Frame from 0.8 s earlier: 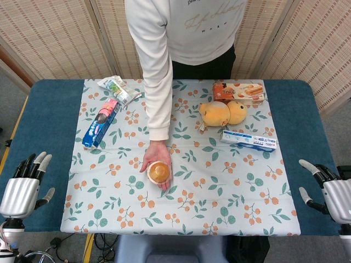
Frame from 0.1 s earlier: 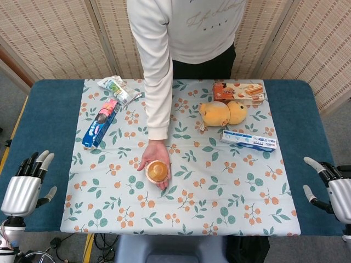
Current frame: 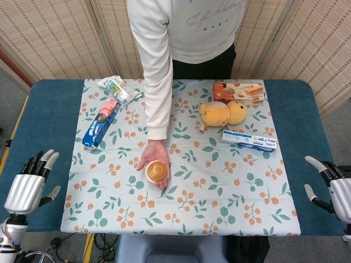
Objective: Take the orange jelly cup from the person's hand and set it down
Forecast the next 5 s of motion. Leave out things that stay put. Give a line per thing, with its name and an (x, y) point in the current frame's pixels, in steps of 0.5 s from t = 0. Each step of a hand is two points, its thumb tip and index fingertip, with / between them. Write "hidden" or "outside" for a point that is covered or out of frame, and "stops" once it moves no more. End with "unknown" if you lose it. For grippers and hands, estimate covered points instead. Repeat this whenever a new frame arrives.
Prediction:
orange jelly cup: (156, 172) (156, 172) (157, 172) (157, 172) (158, 171) (157, 170) (138, 170) (122, 175) (116, 179) stops
left robot hand: (59, 187)/(58, 153) (92, 182)/(104, 151) (122, 183)/(139, 156) (143, 183)/(166, 160) (151, 182)/(172, 162) (150, 180)/(166, 163) (132, 180)/(147, 162) (118, 185)/(131, 167) (111, 191)/(126, 170) (96, 181)/(104, 149) (54, 185)/(48, 148)
right robot hand: (306, 185)/(305, 157) (305, 185)/(304, 157) (307, 185)/(306, 158) (309, 186)/(309, 159) (312, 187)/(312, 160) (312, 187)/(312, 159) (308, 185)/(307, 158) (306, 185)/(305, 157) (307, 185)/(306, 157) (309, 186)/(309, 158) (307, 187)/(305, 159)

